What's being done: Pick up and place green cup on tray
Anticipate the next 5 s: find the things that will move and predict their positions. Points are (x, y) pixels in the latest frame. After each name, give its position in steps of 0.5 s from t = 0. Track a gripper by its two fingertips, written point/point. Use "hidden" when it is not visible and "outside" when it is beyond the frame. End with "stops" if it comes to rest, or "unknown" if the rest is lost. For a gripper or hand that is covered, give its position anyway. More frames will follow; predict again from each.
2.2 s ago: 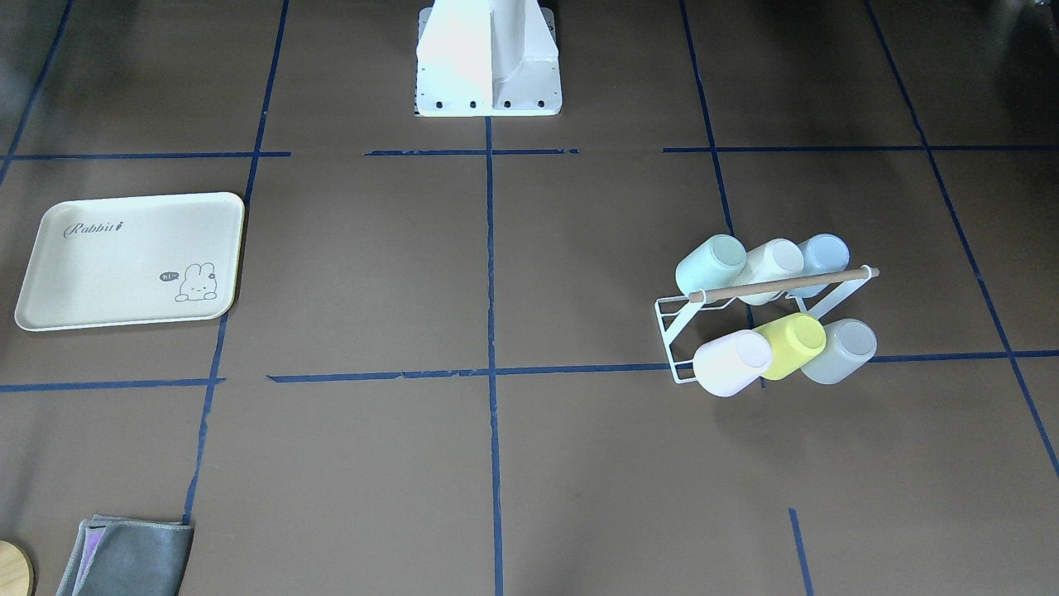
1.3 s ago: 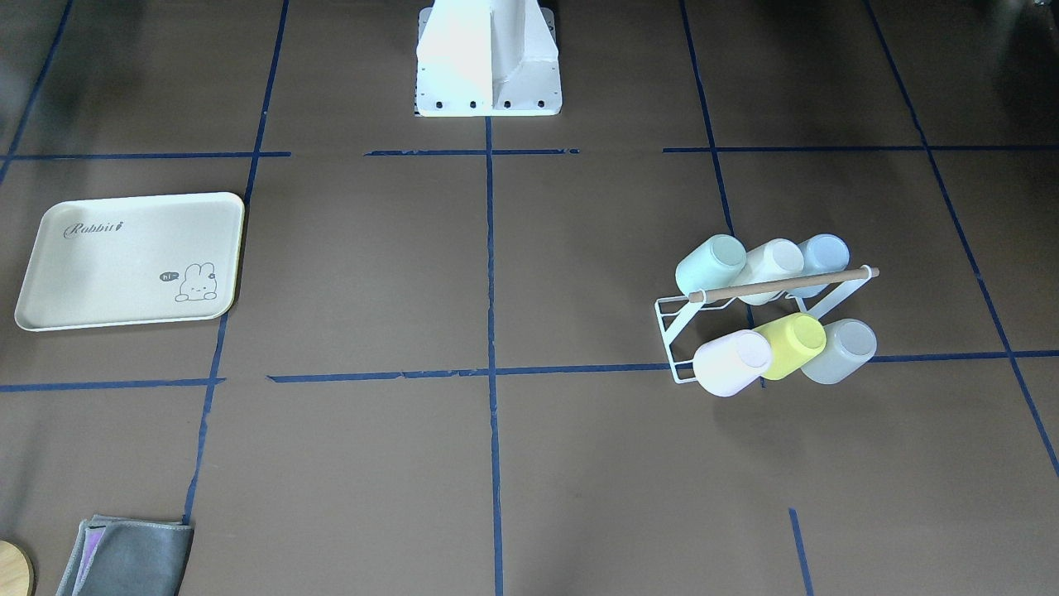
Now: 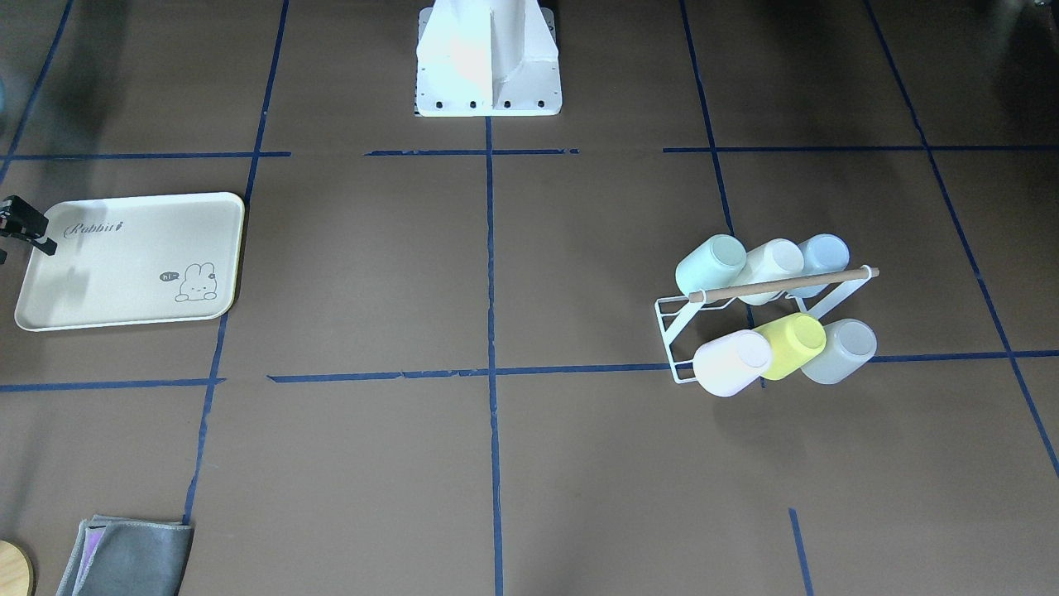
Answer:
white rabbit tray: (132, 260) (132, 260) (132, 260) (135, 259) (149, 251) (168, 246) (221, 246) (327, 255) (426, 260) (485, 247) (484, 249)
robot's right gripper: (54, 250)/(6, 259) (49, 253)/(14, 259) (51, 253)/(22, 258) (48, 255)/(37, 257) (54, 250)/(51, 250) (67, 235)/(64, 236) (110, 248)/(107, 249) (216, 259)/(214, 260) (333, 244)/(330, 245) (390, 234)/(387, 234) (391, 236)/(388, 237)

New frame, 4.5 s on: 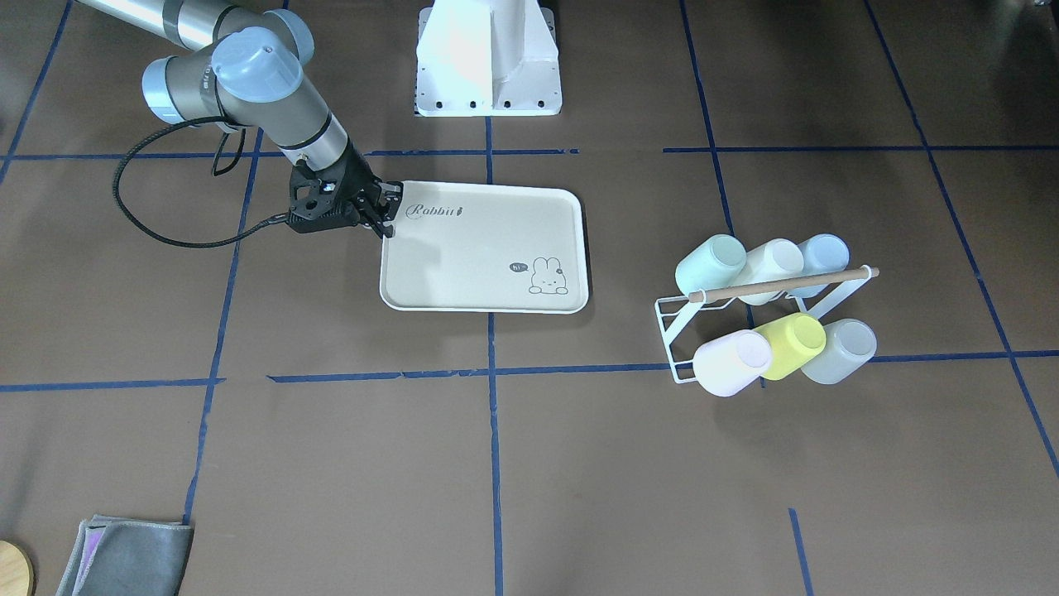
robot's left gripper: outside outside outside outside outside outside outside outside outside outside/(1056, 253) (975, 277)/(902, 227)
robot's right gripper: (389, 234)/(387, 234) (391, 236)/(388, 236) (405, 235)/(374, 238) (356, 250)/(298, 252) (186, 266)/(109, 277) outside outside outside stops

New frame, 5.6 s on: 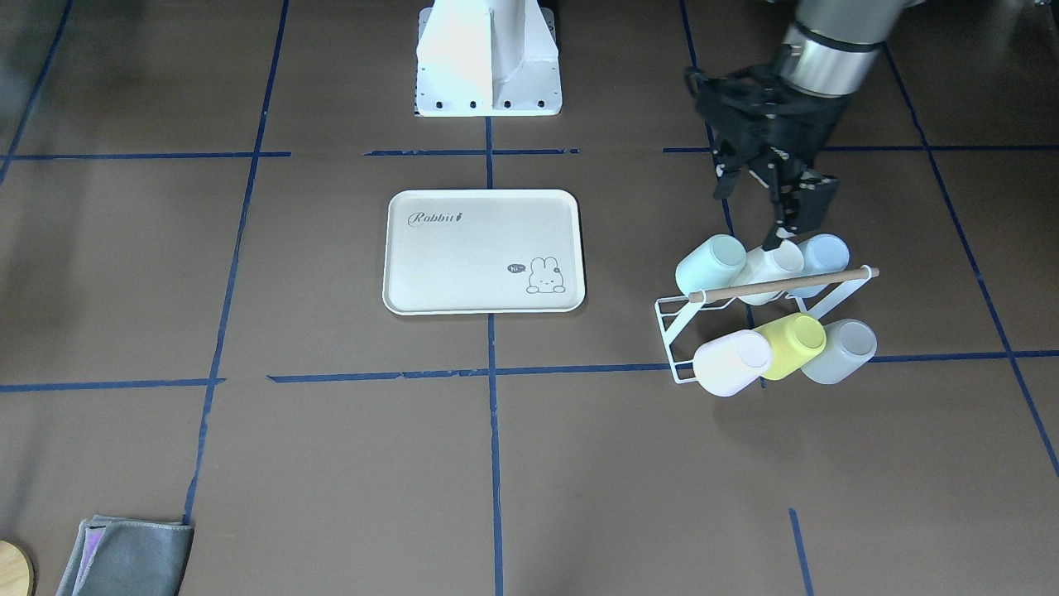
robot's left gripper: (769, 249)/(724, 202) (745, 250)/(730, 209) (744, 240)/(757, 201) (712, 232)/(748, 194) (698, 235)/(735, 197) (700, 247)/(734, 209) (697, 265)/(729, 228) (700, 276)/(731, 240) (699, 285)/(730, 249) (703, 290)/(732, 253) (702, 296)/(730, 259)

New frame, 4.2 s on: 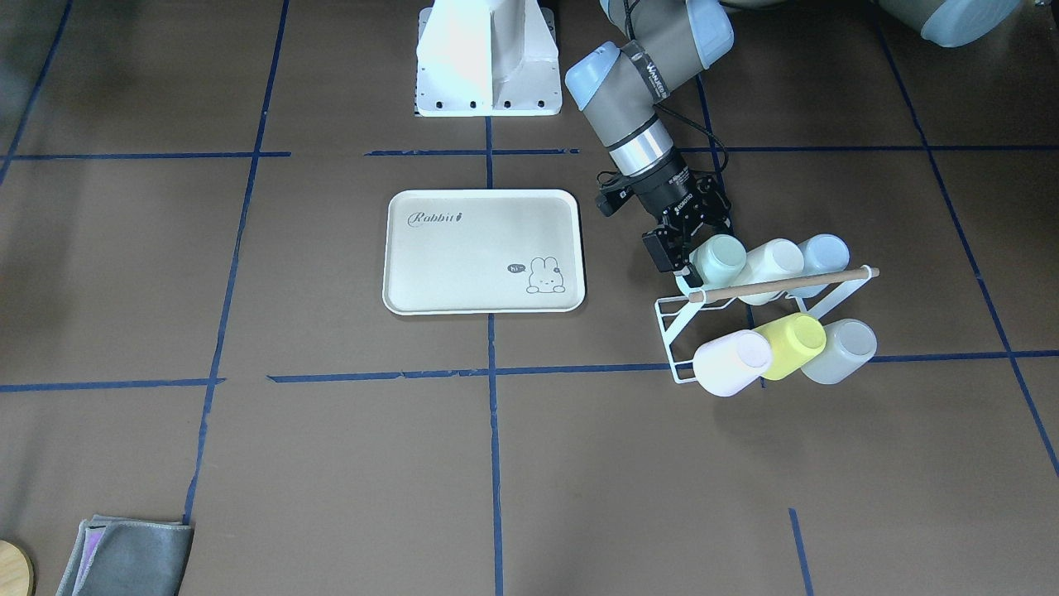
mint green cup: (710, 265) (711, 265) (712, 265) (713, 265) (723, 253) (738, 235) (739, 214) (716, 189) (689, 169) (633, 185) (580, 199)
robot's left gripper: (701, 288)/(732, 250) (704, 292)/(733, 254) (698, 302)/(726, 266) (697, 303)/(722, 272) (702, 296)/(723, 270) (718, 279)/(740, 255) (728, 243)/(750, 221) (720, 213)/(730, 195) (679, 201)/(666, 189) (616, 218)/(589, 206) (578, 222)/(544, 207)

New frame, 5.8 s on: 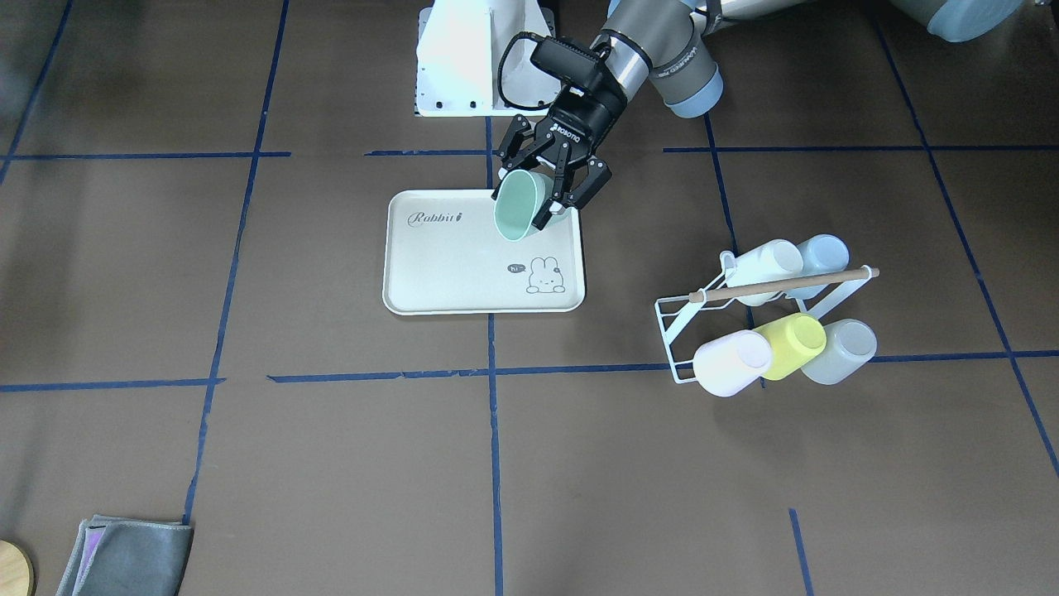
mint green cup: (529, 202) (515, 227) (501, 252) (494, 250) (493, 250) (495, 249) (496, 248) (496, 247) (496, 246) (486, 253) (455, 276)
robot's left gripper: (524, 228)/(488, 203) (504, 257)/(471, 228) (500, 279)/(471, 252) (491, 279)/(460, 248) (490, 277)/(462, 245) (494, 277)/(466, 245) (495, 277)/(467, 244) (496, 275)/(468, 242) (497, 274)/(469, 241) (498, 273)/(468, 239) (495, 269)/(464, 232)

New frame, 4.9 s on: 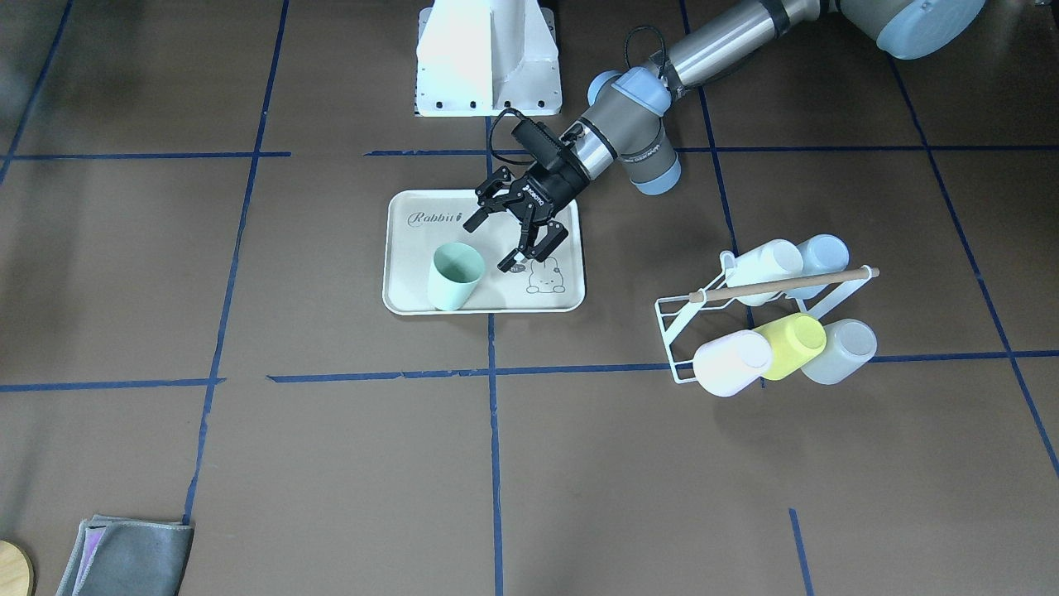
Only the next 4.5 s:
robot's left gripper: (497, 271)/(466, 234) (490, 265)/(460, 228) (489, 264)/(459, 227) (485, 259)/(455, 220) (508, 270)/(475, 228) (549, 270)/(516, 224) (640, 247)/(599, 196) (821, 268)/(769, 220) (1041, 274)/(966, 229) outside

